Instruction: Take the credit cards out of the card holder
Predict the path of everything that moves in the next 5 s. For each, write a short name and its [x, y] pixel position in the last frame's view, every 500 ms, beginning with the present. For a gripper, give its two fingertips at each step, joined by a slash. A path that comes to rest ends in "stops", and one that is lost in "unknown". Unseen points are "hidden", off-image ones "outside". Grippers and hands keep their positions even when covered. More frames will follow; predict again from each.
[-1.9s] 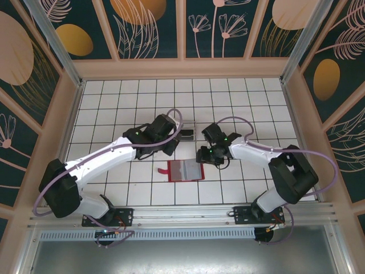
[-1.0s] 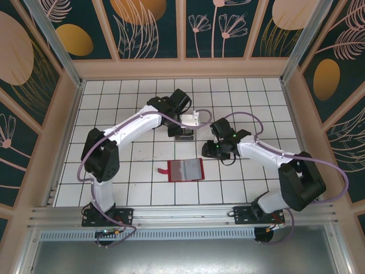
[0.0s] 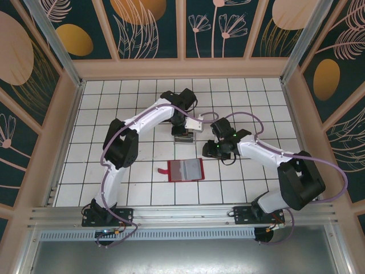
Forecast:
robot's left gripper: [187, 135]/[187, 135] [189, 125]/[189, 131] [183, 106]/[189, 113] [176, 113]/[182, 114] [193, 151]/[199, 151] [197, 166]/[203, 166] [193, 171]/[200, 170] [195, 171]/[197, 171] [197, 168]/[198, 168] [194, 170]/[194, 170] [193, 170]/[193, 170]
robot's right gripper: [205, 152]/[213, 153] [205, 152]/[213, 153] [204, 151]/[212, 152] [203, 152]/[211, 153] [212, 154]/[220, 155] [217, 152]/[224, 154] [215, 152]/[222, 153] [215, 152]/[222, 153] [212, 152]/[219, 154] [202, 161]/[205, 161] [197, 164]/[199, 165]

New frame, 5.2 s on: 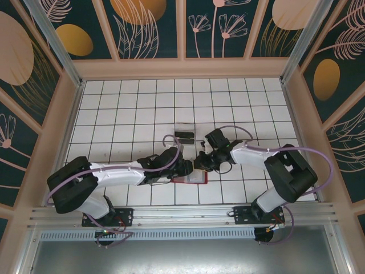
red card holder: [189, 172] [189, 172] [188, 172] [182, 169] stops
white patterned credit card: [196, 173] [196, 173] [195, 173] [189, 169] [188, 168] stops
robot's left gripper: [190, 169]/[194, 168] [172, 159]/[179, 157] [167, 158]/[174, 156] [166, 156]/[173, 154] [173, 156]/[180, 155] [181, 161]/[186, 160] [183, 165]/[187, 164] [181, 167]/[185, 166] [178, 165]/[183, 165] stops
robot's right gripper: [194, 166]/[196, 167] [185, 165]/[188, 166] [176, 166]/[179, 166] [169, 161]/[172, 161] [185, 154]/[188, 154] [194, 162]/[199, 163] stops

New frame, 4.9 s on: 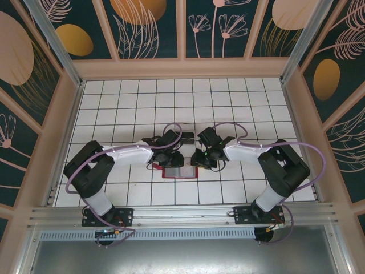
white patterned credit card: [186, 167] [185, 167] [184, 167] [183, 167] [183, 167] [182, 167] [182, 167] [182, 167] [181, 167] stops
robot's left gripper: [178, 165]/[184, 164] [178, 165]/[182, 164] [179, 160]/[183, 159] [181, 161]/[185, 160] [180, 163]/[185, 162] [178, 164]/[182, 163] [179, 166]/[182, 165] [180, 165]/[181, 165] [179, 164]/[179, 164] [176, 164]/[176, 164] [174, 165]/[174, 165]

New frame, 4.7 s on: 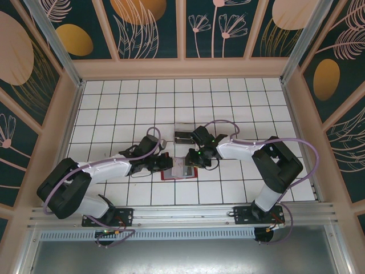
white patterned credit card: [178, 167] [179, 167] [180, 167] [179, 167] [177, 167] hidden hidden hidden hidden hidden [184, 126]
robot's left gripper: [175, 165]/[175, 165] [175, 165]/[176, 165] [177, 165]/[177, 165] [177, 165]/[177, 165] [174, 165]/[174, 165] [172, 157]/[172, 157] [174, 140]/[174, 140] [180, 134]/[180, 135] [185, 123]/[185, 123] [190, 119]/[190, 119] [190, 126]/[190, 126]
robot's right gripper: [187, 163]/[192, 164] [185, 162]/[193, 163] [186, 162]/[195, 162] [189, 162]/[195, 162] [189, 162]/[194, 162] [189, 162]/[195, 162] [194, 153]/[201, 153] [206, 146]/[212, 146] [212, 150]/[218, 151] [215, 148]/[221, 150] [216, 150]/[222, 152]

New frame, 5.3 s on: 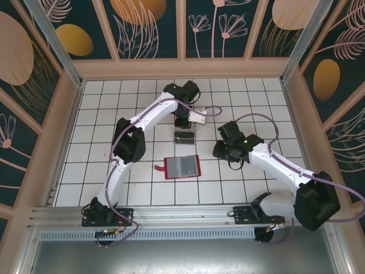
robot's left gripper: [190, 127]/[190, 128] [191, 119]/[191, 126] [191, 112]/[193, 119] [183, 109]/[189, 113] [175, 119]/[180, 119] [187, 142]/[192, 141] [195, 159]/[199, 157] [195, 166]/[200, 164] [193, 165]/[198, 163] [190, 165]/[196, 164] [188, 164]/[195, 164]
robot's right gripper: [216, 151]/[223, 152] [217, 151]/[223, 152] [215, 152]/[221, 153] [208, 151]/[214, 151] [196, 152]/[202, 153] [201, 149]/[206, 150] [211, 143]/[217, 144] [211, 145]/[217, 146] [212, 145]/[218, 146] stops

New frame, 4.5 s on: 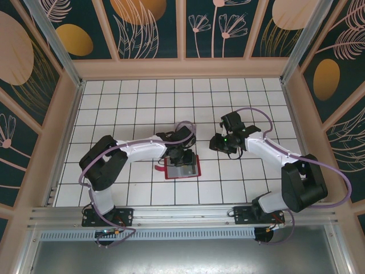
robot's left gripper: [190, 165]/[196, 164] [188, 164]/[195, 164] [186, 164]/[194, 165] [185, 166]/[193, 167] [194, 167]/[202, 167] [189, 167]/[197, 168] [183, 165]/[191, 166] [178, 165]/[186, 167] [167, 169]/[176, 171] [168, 162]/[177, 162] [181, 165]/[187, 163]
robot's right gripper: [212, 145]/[218, 146] [212, 147]/[218, 148] [213, 147]/[219, 148] [214, 147]/[219, 148] [214, 147]/[220, 148] [214, 146]/[220, 147] [214, 146]/[220, 147] [214, 146]/[220, 147] [211, 146]/[217, 147] [203, 146]/[208, 146] [196, 154]/[202, 154]

